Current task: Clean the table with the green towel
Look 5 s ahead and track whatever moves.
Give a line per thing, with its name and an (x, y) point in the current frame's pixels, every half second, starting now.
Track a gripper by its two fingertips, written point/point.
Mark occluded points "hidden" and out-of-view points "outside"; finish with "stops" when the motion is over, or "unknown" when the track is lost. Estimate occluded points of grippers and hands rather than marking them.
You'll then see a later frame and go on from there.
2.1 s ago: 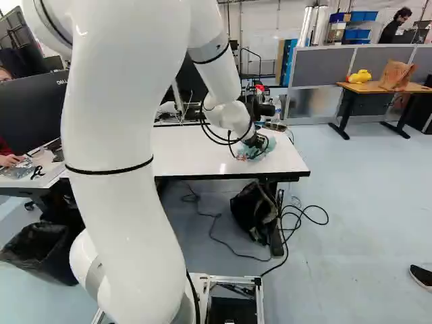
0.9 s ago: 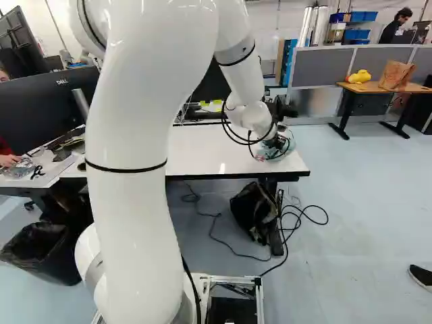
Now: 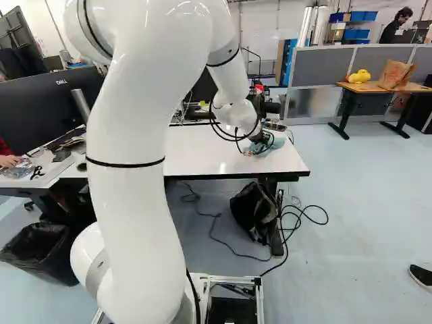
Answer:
green towel: (266, 145) (261, 148) (263, 151) (267, 151) (260, 151) (250, 150) (240, 150) (231, 150) (231, 149) (233, 144) (241, 143)
robot's right gripper: (264, 147)/(267, 148) (259, 150)/(262, 151) (264, 154)/(268, 155) (271, 154)/(274, 154) (263, 147)/(266, 148) (252, 147)/(255, 148) (241, 147)/(245, 148) (232, 147)/(236, 148) (232, 147)/(236, 148) (234, 141)/(238, 141) (244, 140)/(248, 140)

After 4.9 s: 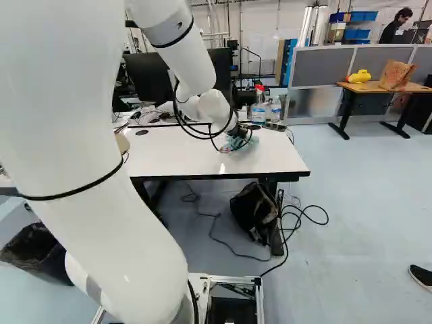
green towel: (240, 142) (245, 143) (249, 144) (250, 144) (251, 145) (253, 144) (252, 143) (247, 146) (246, 149) (245, 148) (237, 146)
robot's right gripper: (242, 140)/(246, 140) (251, 138)/(255, 139) (251, 143)/(255, 143) (251, 147)/(254, 148) (251, 148)/(254, 149) (257, 147)/(260, 148) (252, 144)/(255, 145) (246, 147)/(249, 148) (248, 152)/(251, 153) (249, 149)/(252, 150) (239, 143)/(242, 143)

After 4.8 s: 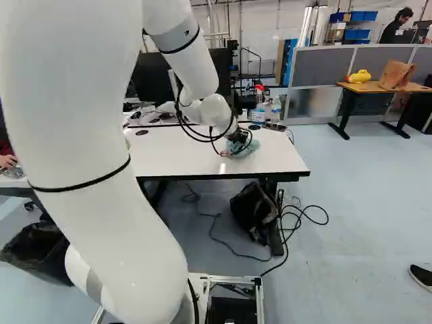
green towel: (242, 147) (231, 145) (226, 149) (222, 151) (220, 145) (218, 138) (215, 133) (211, 129) (209, 125) (210, 123) (211, 134)
robot's right gripper: (243, 145)/(246, 146) (233, 142)/(236, 143) (225, 147)/(229, 147) (224, 147)/(227, 148) (223, 143)/(227, 143) (221, 135)/(224, 135) (217, 131)/(220, 131) (212, 127)/(215, 127) (212, 123)/(215, 123) (213, 120)/(216, 120) (209, 119)/(220, 119)

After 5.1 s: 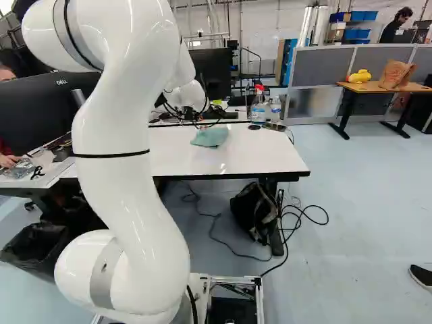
robot's right gripper: (207, 119)/(222, 119) (203, 119)/(225, 118) (205, 121)/(228, 121) (207, 124)/(232, 125) (210, 128)/(236, 129) (214, 132)/(240, 134) (214, 134)/(241, 136) (211, 135)/(238, 137) (205, 139)/(233, 141) (197, 145)/(225, 147) (190, 151)/(219, 151)

